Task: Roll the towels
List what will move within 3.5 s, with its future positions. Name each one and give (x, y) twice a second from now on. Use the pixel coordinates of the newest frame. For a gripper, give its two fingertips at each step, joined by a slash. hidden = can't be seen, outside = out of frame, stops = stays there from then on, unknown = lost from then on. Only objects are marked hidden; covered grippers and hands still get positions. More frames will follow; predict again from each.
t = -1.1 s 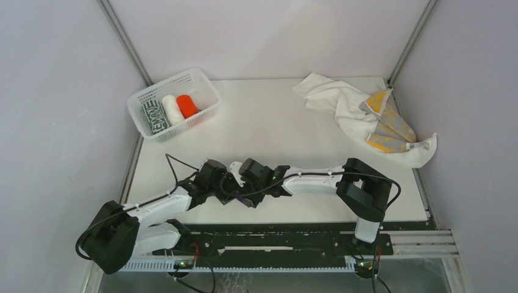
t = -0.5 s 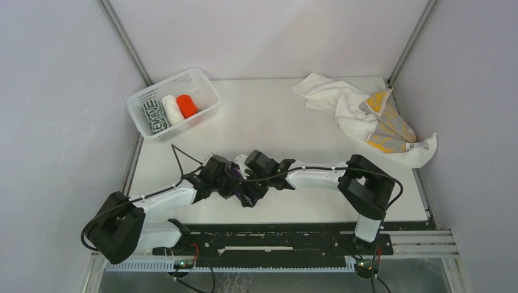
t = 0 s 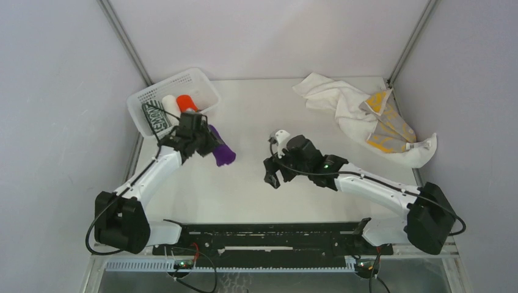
purple rolled towel: (219, 146) (202, 95) (201, 91) (198, 101) stops
robot's left gripper: (215, 148)/(221, 143) (197, 97)/(203, 92) (199, 93)/(204, 88) (196, 108)/(203, 103) (196, 109)/(208, 103) (189, 97)/(204, 89) (181, 110)/(204, 102) (137, 162)/(162, 154)
robot's right gripper: (265, 180)/(280, 167) (277, 180)/(293, 169) (278, 179)/(294, 169) (279, 180)/(295, 171) (278, 181)/(294, 171) (281, 179)/(298, 168) (314, 156)/(339, 151) (349, 148)/(378, 149)

